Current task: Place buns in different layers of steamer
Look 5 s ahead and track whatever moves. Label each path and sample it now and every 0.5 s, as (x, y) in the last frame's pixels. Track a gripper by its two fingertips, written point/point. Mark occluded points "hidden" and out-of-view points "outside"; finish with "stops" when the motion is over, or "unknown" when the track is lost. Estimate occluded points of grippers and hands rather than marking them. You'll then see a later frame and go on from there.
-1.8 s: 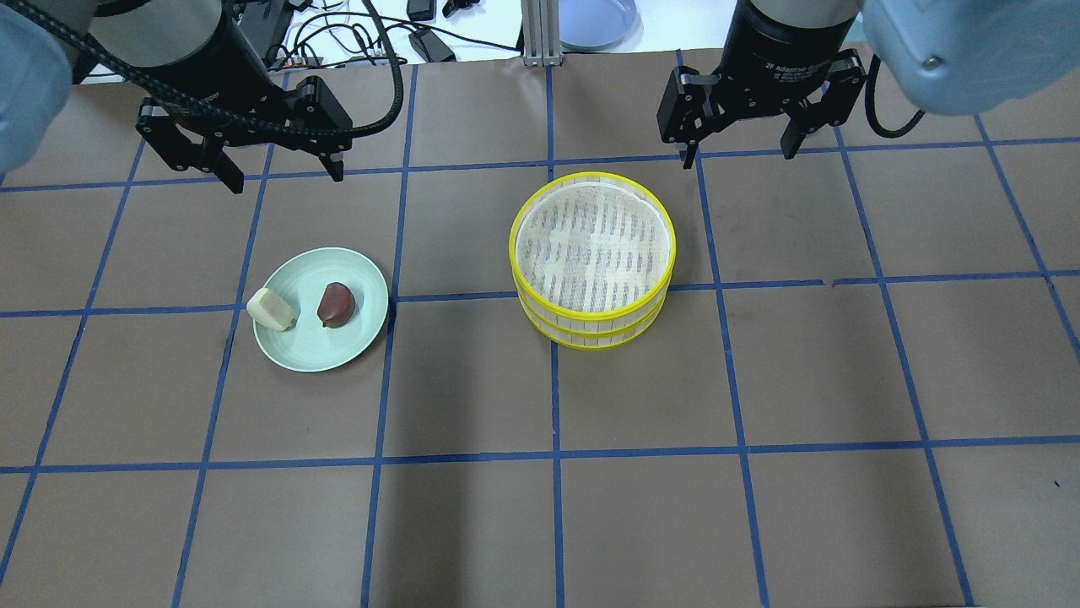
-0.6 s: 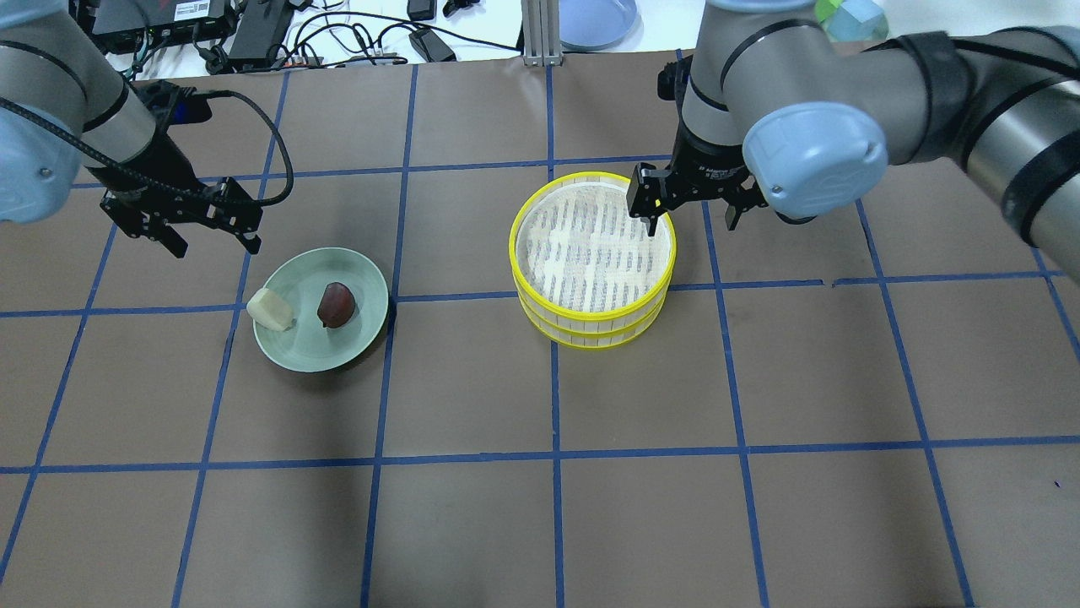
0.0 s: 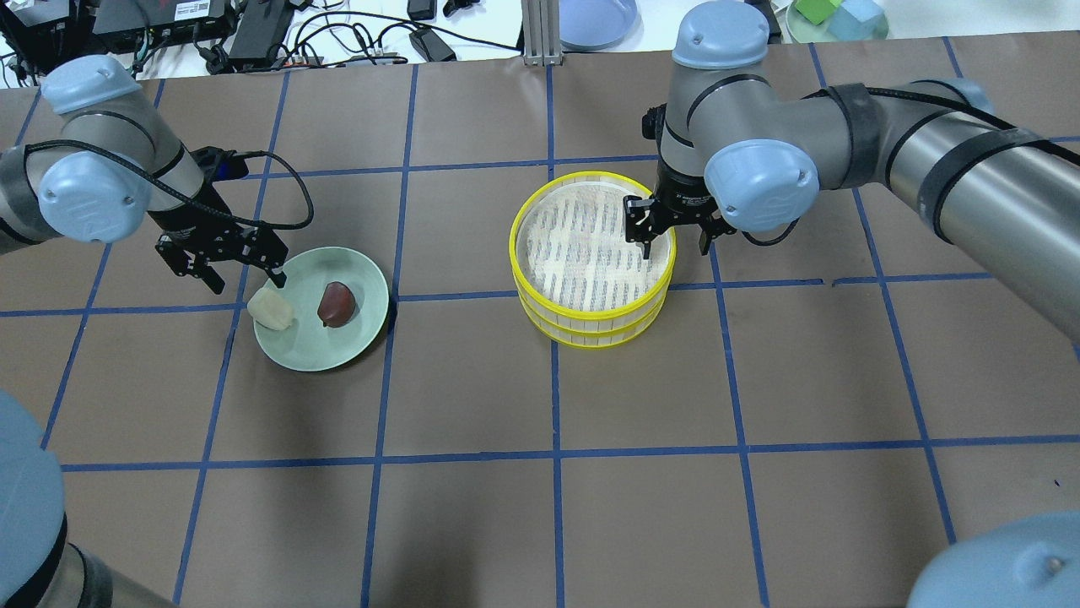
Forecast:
white bun: (270, 309) (271, 310) (275, 313) (272, 277) (382, 263) (506, 251) (561, 287) (547, 299) (537, 301) stops
yellow-rimmed steamer layer: (592, 252) (593, 249) (599, 232) (672, 199) (730, 193) (787, 189) (790, 190) (789, 192) (760, 198) (716, 205) (638, 229)
yellow-rimmed steamer layer: (591, 274) (590, 277) (584, 299) stops
robot's left gripper: (224, 291)/(282, 285) (239, 308)/(292, 303) (264, 311)/(277, 310) (263, 279)/(268, 279) (328, 229)/(333, 228) (493, 240)/(498, 239) (561, 282)/(566, 280) (546, 289)/(594, 273) (412, 243)/(477, 242) (296, 246)/(357, 245) (299, 290)/(351, 291)
robot's right gripper: (645, 252)/(702, 249) (670, 254)/(677, 254) (680, 224)/(687, 224) (755, 195)/(762, 195) (855, 186)/(862, 186) (879, 189)/(886, 189) (877, 192)/(885, 192) (877, 194)/(884, 194) (876, 195)/(883, 195) (824, 202)/(830, 203) (723, 230)/(729, 231)

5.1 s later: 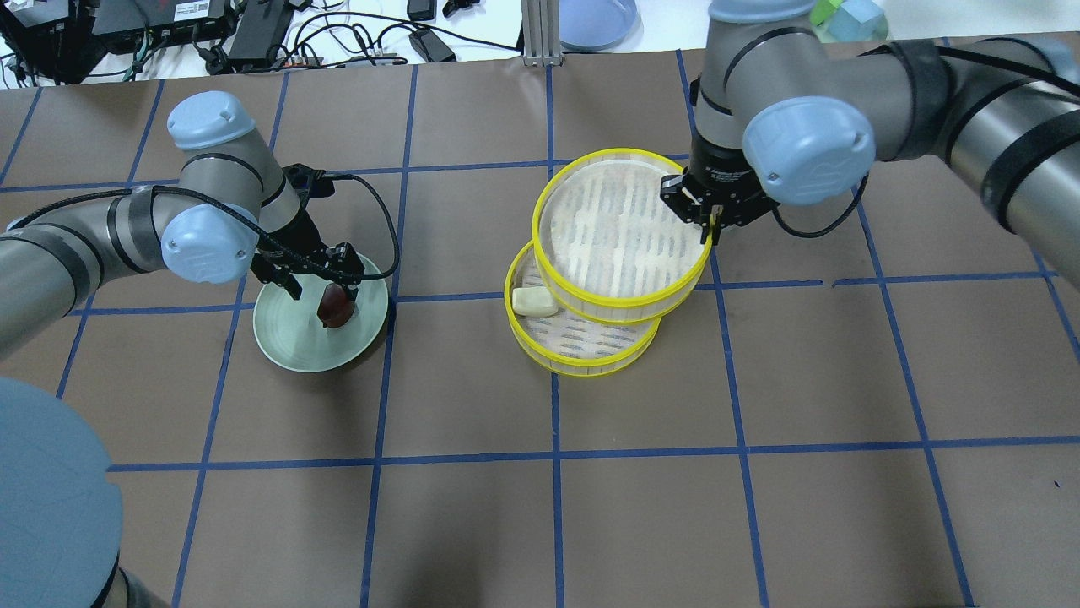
dark brown bun: (336, 304) (336, 304) (331, 308) (332, 277) (332, 246) (404, 245) (491, 261) (544, 273) (565, 275) (585, 276) (592, 277)
yellow-rimmed steamer layer: (621, 235) (593, 257) (582, 274) (584, 278) stops
robot's left gripper: (302, 295)/(354, 295) (317, 308)/(355, 307) (330, 307)/(343, 307) (323, 282)/(333, 282) (329, 241)/(336, 241) (397, 234)/(405, 233) (494, 257)/(502, 255) (548, 273)/(556, 270) (565, 282)/(600, 264) (553, 276)/(615, 248) (455, 234)/(521, 217)
robot's right gripper: (708, 237)/(714, 237) (673, 261)/(679, 261) (665, 274)/(671, 274) (666, 285)/(671, 285) (655, 271)/(693, 271) (659, 214)/(736, 215) (678, 171)/(766, 172) (726, 140)/(816, 137) (754, 138)/(844, 130) (745, 161)/(838, 156) (735, 139)/(829, 134)

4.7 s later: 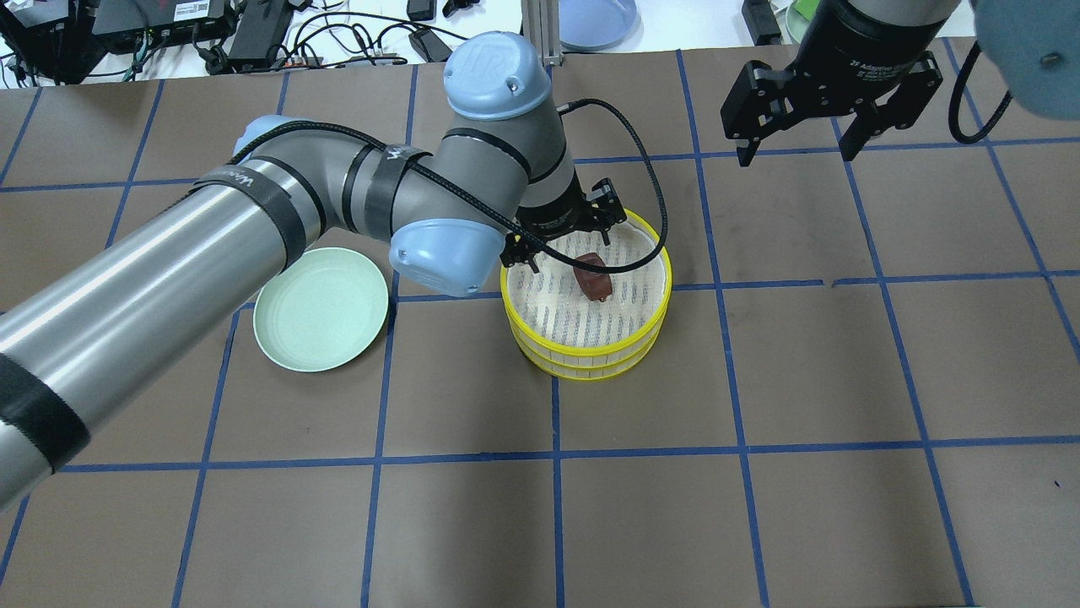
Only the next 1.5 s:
robot's left gripper: (538, 266)/(601, 240) (407, 220)/(475, 207) (294, 181)/(376, 177) (251, 155)/(342, 151)
robot's right gripper: (744, 158)/(837, 154) (727, 142)/(820, 135) (713, 167)/(805, 156) (716, 179)/(808, 169)

